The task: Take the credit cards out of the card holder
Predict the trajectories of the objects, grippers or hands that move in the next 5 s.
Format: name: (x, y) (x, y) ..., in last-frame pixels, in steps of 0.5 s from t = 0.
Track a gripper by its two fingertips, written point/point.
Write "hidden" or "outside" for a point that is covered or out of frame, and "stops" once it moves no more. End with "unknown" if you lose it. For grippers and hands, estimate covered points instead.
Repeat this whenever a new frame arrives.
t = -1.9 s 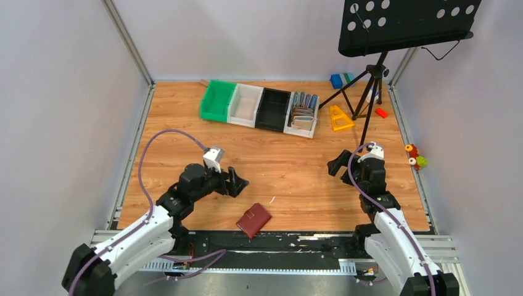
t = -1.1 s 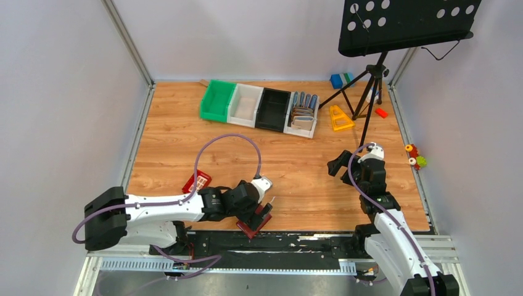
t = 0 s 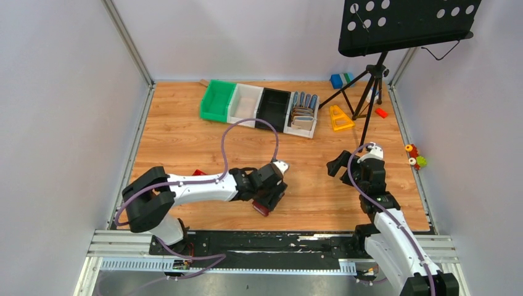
dark red card holder: (268, 200) (283, 175) (285, 163) (286, 158) (299, 157) hidden (283, 168) stops
robot's left gripper: (263, 196)/(275, 204) (279, 173)/(289, 176) (281, 163)/(288, 159) (275, 159)/(285, 153) (250, 153)/(267, 151) (227, 163)/(246, 161) (243, 174)/(254, 174) (265, 174)/(265, 174) (267, 166)/(268, 166) (264, 169)/(272, 171) (265, 166)/(272, 168)
robot's right gripper: (328, 164)/(348, 171) (307, 167)/(321, 167) (280, 175)/(293, 169) (280, 168)/(284, 167) (309, 165)/(314, 164) (278, 181)/(295, 171) (294, 161)/(309, 159) (300, 166)/(301, 166) (289, 175)/(296, 173) (280, 173)/(295, 170) (283, 168)/(293, 167)

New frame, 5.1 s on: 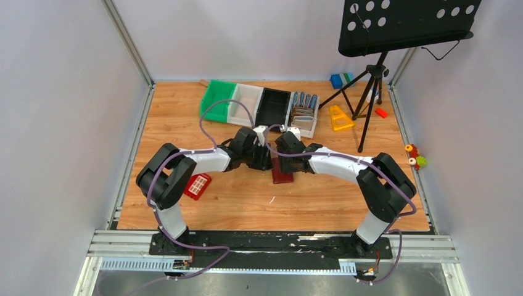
robot's left gripper: (265, 165)/(272, 167) (270, 166)/(278, 168) (276, 167)/(276, 167) (277, 170)/(277, 170) (277, 170)/(277, 170) (274, 171)/(274, 171) (271, 174)/(272, 174) (268, 171)/(271, 172) (268, 169)/(279, 175) (271, 173)/(285, 181) (270, 173)/(284, 182)
robot's right gripper: (284, 168)/(294, 167) (285, 168)/(293, 168) (286, 168)/(292, 169) (290, 171)/(300, 170) (309, 170)/(314, 169) (305, 170)/(320, 170) (292, 166)/(306, 164) (292, 176)/(302, 175) (295, 174)/(296, 174) (289, 176)/(289, 176) (289, 176)/(289, 176)

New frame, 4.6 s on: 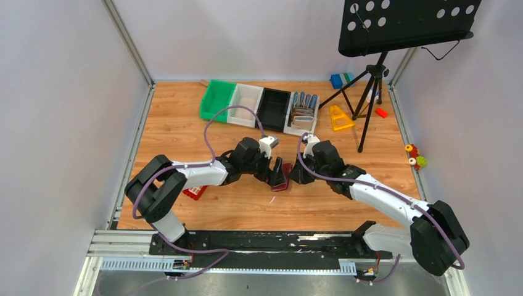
dark red card holder: (281, 177) (281, 177) (283, 179) (282, 176) (284, 171) (288, 173) (293, 176) (296, 176) (295, 176) (289, 178) (286, 181)
robot's left gripper: (272, 173)/(286, 181) (270, 173)/(284, 181) (274, 174)/(287, 183) (274, 175)/(287, 184) (267, 171)/(273, 172) (269, 169)/(269, 169) (268, 172)/(281, 181) (279, 172)/(292, 185) (286, 176)/(286, 177) (282, 181)/(283, 181) (274, 187)/(280, 187)
robot's right gripper: (288, 176)/(289, 176) (289, 176)/(289, 176) (289, 175)/(290, 175) (290, 176)/(290, 175) (298, 177)/(298, 177) (299, 179)/(300, 179) (302, 186)/(303, 186) (300, 185)/(301, 185) (305, 185)/(306, 185) (296, 188)/(316, 188) (292, 183)/(302, 184)

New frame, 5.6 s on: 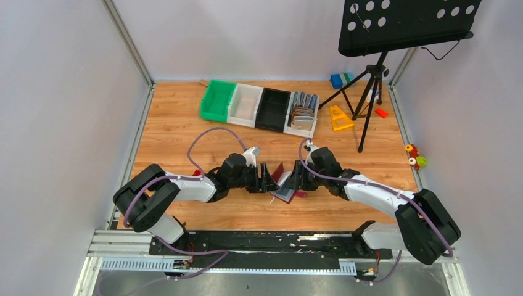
robot's right gripper: (286, 186)/(294, 186) (283, 181)/(287, 181) (280, 179)/(284, 179) (276, 180)/(289, 180) (278, 181)/(293, 181) (280, 179)/(293, 180) (279, 180)/(290, 181) (278, 176)/(289, 177) (277, 172)/(288, 173) (276, 170)/(285, 172) (275, 174)/(288, 178)

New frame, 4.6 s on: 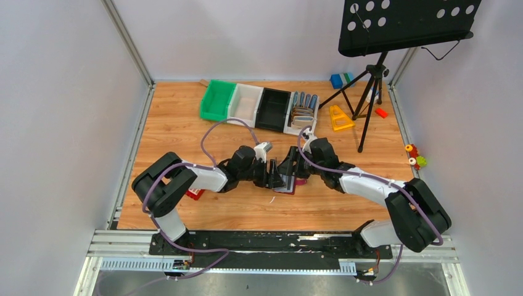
robot's right gripper: (275, 170)/(286, 172) (276, 174)/(287, 178) (282, 177)/(290, 179) (282, 179)/(291, 182) (279, 178)/(288, 180) (279, 179)/(286, 180) (280, 181)/(285, 181) (277, 179)/(283, 180) (275, 177)/(284, 178) (275, 174)/(281, 175) (274, 172)/(286, 175)

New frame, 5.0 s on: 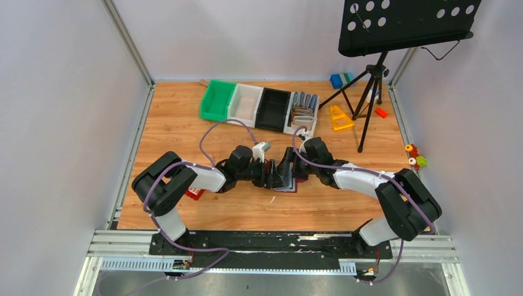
robot's left gripper: (274, 182)/(285, 184) (274, 183)/(280, 184) (273, 186)/(274, 186) (262, 181)/(272, 181) (259, 182)/(260, 182) stops
robot's right gripper: (274, 172)/(286, 175) (278, 175)/(288, 177) (280, 180)/(285, 182) (284, 183)/(286, 184) (284, 184)/(285, 184) (285, 184)/(290, 185) (286, 182)/(289, 182) (283, 182)/(284, 182) (277, 181)/(280, 182) (272, 183)/(287, 184) (278, 182)/(294, 183)

